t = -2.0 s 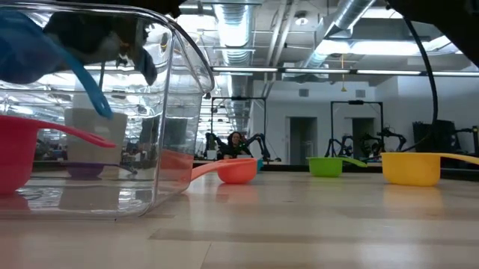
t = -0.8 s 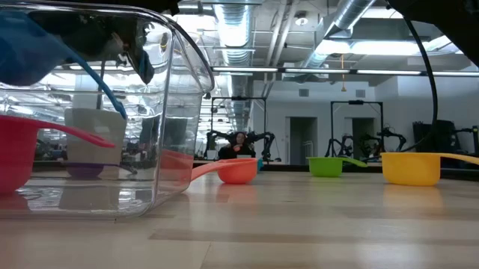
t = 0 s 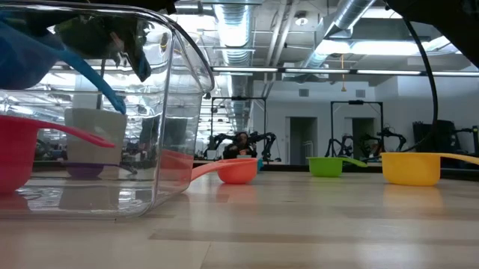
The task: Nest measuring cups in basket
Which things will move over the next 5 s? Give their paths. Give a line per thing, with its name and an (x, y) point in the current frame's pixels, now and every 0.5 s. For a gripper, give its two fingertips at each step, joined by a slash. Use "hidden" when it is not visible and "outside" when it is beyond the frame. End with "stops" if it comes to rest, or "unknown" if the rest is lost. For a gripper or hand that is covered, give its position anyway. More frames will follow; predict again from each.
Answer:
blue measuring cup: (27, 58) (24, 61) (11, 142) stops
yellow measuring cup: (415, 167) (415, 167) (415, 167) (415, 167) (415, 167) (415, 167) (415, 167) (415, 167) (401, 160) (382, 150) (364, 140)
robot's left gripper: outside outside outside outside outside outside (64, 42)/(66, 37) (147, 35)/(150, 27) (149, 33)/(153, 25) (149, 33)/(153, 25) (135, 36)/(137, 27)
robot's right gripper: outside/(21, 58) outside/(18, 58) outside/(24, 63) outside outside (316, 29)/(321, 30) (367, 100)/(375, 103) (401, 133)/(408, 134) (420, 154)/(431, 153) (417, 167)/(429, 167) (362, 151)/(362, 152)

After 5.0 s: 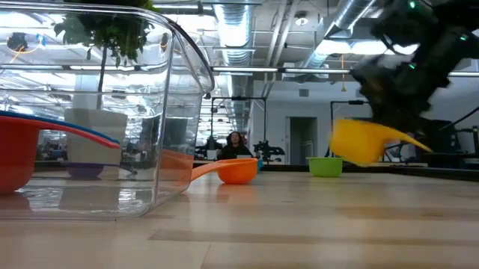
blue measuring cup: (11, 142) (11, 142) (11, 142) (11, 142) (11, 142) (11, 142) (11, 142) (11, 142) (13, 142) (15, 141) (24, 141)
yellow measuring cup: (364, 140) (276, 86) (188, 32) (125, 2) (102, 5) (72, 8) (47, 10) (41, 4) (41, 3) (44, 6) (53, 16)
large pink measuring cup: (11, 151) (11, 151) (11, 151) (11, 151) (11, 151) (11, 151) (11, 151) (11, 151) (13, 151) (15, 151) (24, 151)
clear plastic bin: (86, 111) (86, 111) (86, 111) (86, 111) (86, 111) (86, 111) (86, 111) (86, 111) (88, 111) (91, 111) (101, 111)
robot's left gripper: (135, 36)/(137, 27) (64, 49)/(65, 42) (31, 32)/(30, 25) outside outside outside outside outside outside outside outside
robot's right gripper: (362, 151)/(362, 152) (270, 18)/(271, 18) (182, 3)/(182, 3) outside outside (57, 12)/(57, 12) outside outside outside outside (50, 13)/(51, 13)

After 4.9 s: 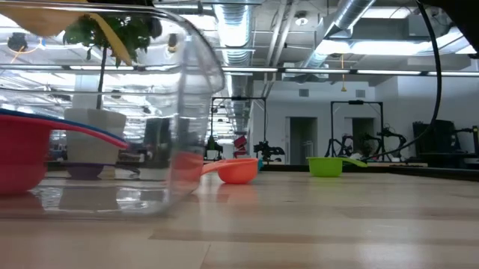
blue measuring cup: (19, 141) (43, 140) (49, 139) stops
yellow measuring cup: (49, 13) (69, 30) (73, 40) (64, 67) (55, 94) (52, 113) (52, 125) stops
large pink measuring cup: (19, 151) (43, 152) (49, 152) stops
clear plastic bin: (96, 111) (122, 111) (132, 113) stops
robot's left gripper: outside outside outside outside outside outside outside outside outside (102, 40)/(106, 34) (137, 53)/(142, 49)
robot's right gripper: (40, 0)/(41, 0) (67, 32)/(67, 32) (81, 46)/(81, 46) (74, 79)/(76, 81) (63, 77)/(74, 87) (66, 48)/(82, 66) (173, 46)/(178, 56) (299, 15)/(302, 17) (372, 94)/(378, 95) (326, 113)/(330, 116) (319, 120)/(323, 122)

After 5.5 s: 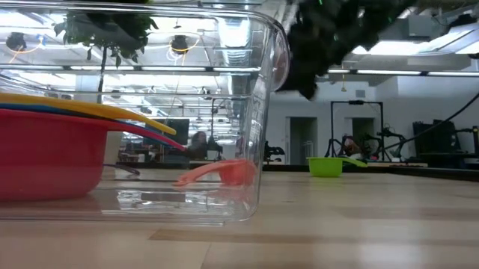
robot's left gripper: (132, 56)/(136, 51) (101, 83)/(104, 80) (96, 83)/(96, 79) (114, 99)/(113, 96) (126, 106)/(125, 103) (134, 103)/(132, 99) (133, 115)/(131, 111) (141, 116)/(139, 112) stops
robot's right gripper: (273, 82)/(273, 93) (213, 40)/(211, 47) (122, 15)/(125, 25) (128, 30)/(131, 40) (103, 55)/(108, 66) (83, 65)/(89, 76) (96, 87)/(101, 96) (102, 92)/(106, 101) (113, 100)/(117, 109) (128, 114)/(131, 120) (130, 119)/(134, 125)

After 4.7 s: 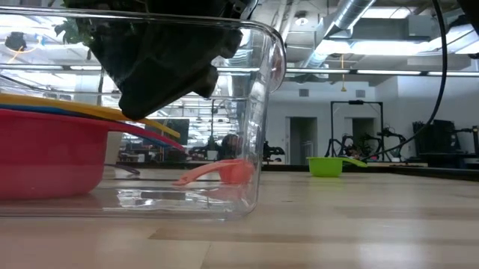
clear plastic bin: (130, 114) (135, 117) (137, 118) stops
robot's left gripper: (143, 114)/(140, 109) (142, 113)/(138, 109) (145, 114)/(140, 110) (143, 117)/(139, 113) (142, 115)/(138, 111) (142, 113)/(137, 108) (123, 105)/(117, 99) (36, 105)/(28, 103) outside (54, 52)/(57, 47) (63, 62)/(66, 57)
robot's right gripper: (128, 115)/(132, 122) (129, 121)/(135, 126) (131, 119)/(136, 126) (148, 128)/(152, 134) (141, 131)/(147, 134) (140, 127)/(147, 130) (191, 33)/(195, 40) (308, 8)/(313, 10) (331, 42)/(334, 41) (358, 88)/(361, 87) (335, 134)/(338, 134)

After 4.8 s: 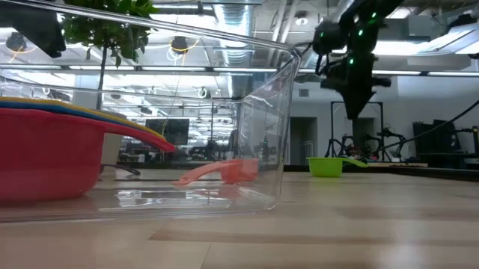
green measuring cup: (328, 166) (328, 166) (328, 166) (296, 103) (256, 23) (171, 4) (120, 17) (109, 20) (65, 26) (58, 43) (60, 60)
robot's left gripper: (59, 58)/(62, 53) (65, 62)/(68, 57) (65, 61)/(68, 56) (69, 61)/(70, 57) (16, 67)/(10, 66) outside outside outside outside outside outside
robot's right gripper: (348, 119)/(352, 118) (319, 148)/(323, 149) (324, 171)/(329, 170) (322, 171)/(322, 171) (254, 53)/(255, 53) outside (133, 43)/(134, 44) (110, 44)/(110, 44) (64, 32)/(65, 33) (66, 68)/(67, 69) (73, 94)/(76, 96)

